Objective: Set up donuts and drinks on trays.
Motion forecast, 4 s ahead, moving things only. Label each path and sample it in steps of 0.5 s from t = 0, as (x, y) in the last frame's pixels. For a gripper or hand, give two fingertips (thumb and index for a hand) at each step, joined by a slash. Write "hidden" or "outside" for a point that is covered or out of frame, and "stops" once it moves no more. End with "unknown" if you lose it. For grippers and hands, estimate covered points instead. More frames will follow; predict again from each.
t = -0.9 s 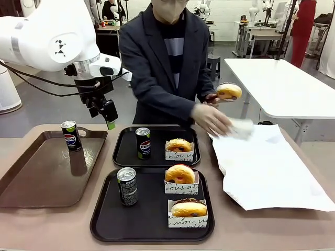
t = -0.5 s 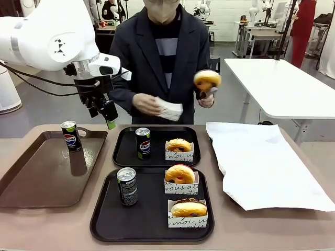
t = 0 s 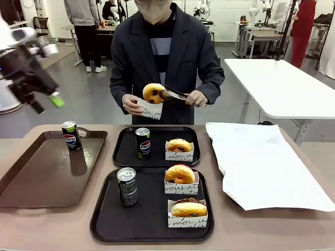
golden donut: (154, 94) (150, 104) (162, 115) (174, 126) (178, 131) stops
white paper box with lettering: (150, 109) (152, 110) (163, 121) (174, 131) (179, 135) stops
serving tongs: (177, 95) (176, 95) (186, 97) (195, 99) (195, 100) (191, 99) (195, 101) (199, 103) (202, 105)
hand on the left: (140, 99)/(143, 108) (141, 102)/(144, 109) (143, 104)/(145, 111) (146, 106)/(146, 113) outside outside outside outside outside
hand on the right: (188, 96)/(186, 102) (186, 94)/(184, 103) (191, 97)/(188, 105) (196, 99)/(193, 108) (193, 99)/(190, 109) (188, 99)/(186, 109) (193, 100)/(191, 111) (197, 102)/(195, 112) (200, 103)/(199, 114)
robot's left gripper: (67, 107)/(50, 111) (29, 104)/(20, 123) (18, 122)/(13, 143) (5, 117)/(5, 140) stops

